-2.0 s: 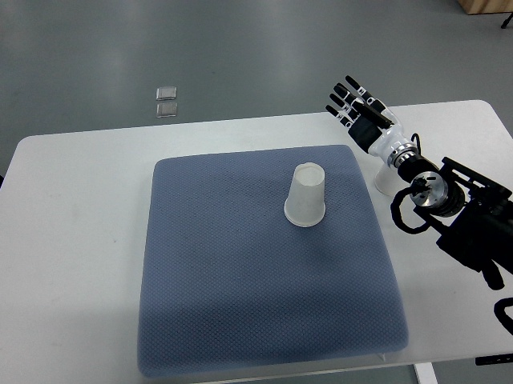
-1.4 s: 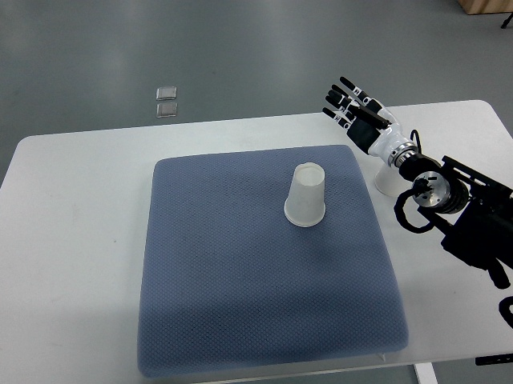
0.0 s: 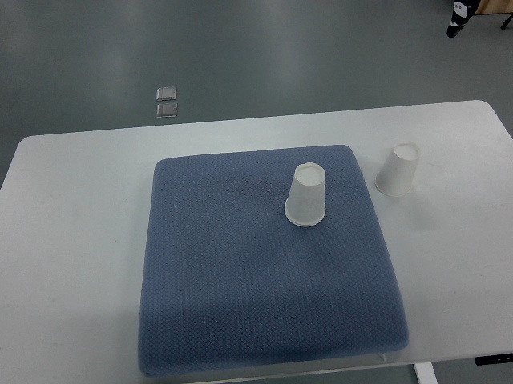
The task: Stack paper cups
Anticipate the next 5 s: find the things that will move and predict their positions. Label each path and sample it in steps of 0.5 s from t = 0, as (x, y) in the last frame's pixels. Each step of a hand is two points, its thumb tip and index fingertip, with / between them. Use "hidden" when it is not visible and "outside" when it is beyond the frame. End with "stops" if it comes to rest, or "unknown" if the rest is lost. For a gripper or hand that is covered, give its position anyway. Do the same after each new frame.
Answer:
white paper cup: (397, 170) (397, 170) (397, 170) (397, 170) (397, 170) (397, 170) (397, 167) (405, 139) (402, 85) (354, 90) (306, 94)
black and white robot hand: (450, 36)/(429, 0) (459, 92)/(414, 56) (432, 142)/(404, 102) (423, 154)/(399, 114) (415, 166)/(394, 126) (408, 176)/(391, 137) (407, 172)/(393, 140) (415, 141)/(401, 114) (415, 85)/(396, 57) (368, 89)/(344, 59) (320, 92)/(293, 60)

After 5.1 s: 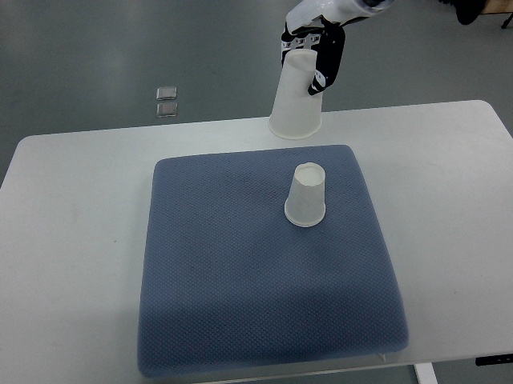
white paper cup: (297, 95) (304, 115) (311, 135) (309, 145) (310, 150) (312, 154) (310, 160) (308, 172) (306, 187) stops
black and white robot hand: (310, 93)/(283, 61) (317, 113)/(292, 83) (324, 134)/(300, 104) (323, 145)/(301, 117) (323, 150)/(301, 122) (325, 155)/(303, 127) (324, 162)/(302, 134) (322, 169)/(297, 138) (322, 176)/(292, 138) (286, 95)/(284, 57) (297, 57)/(306, 26)

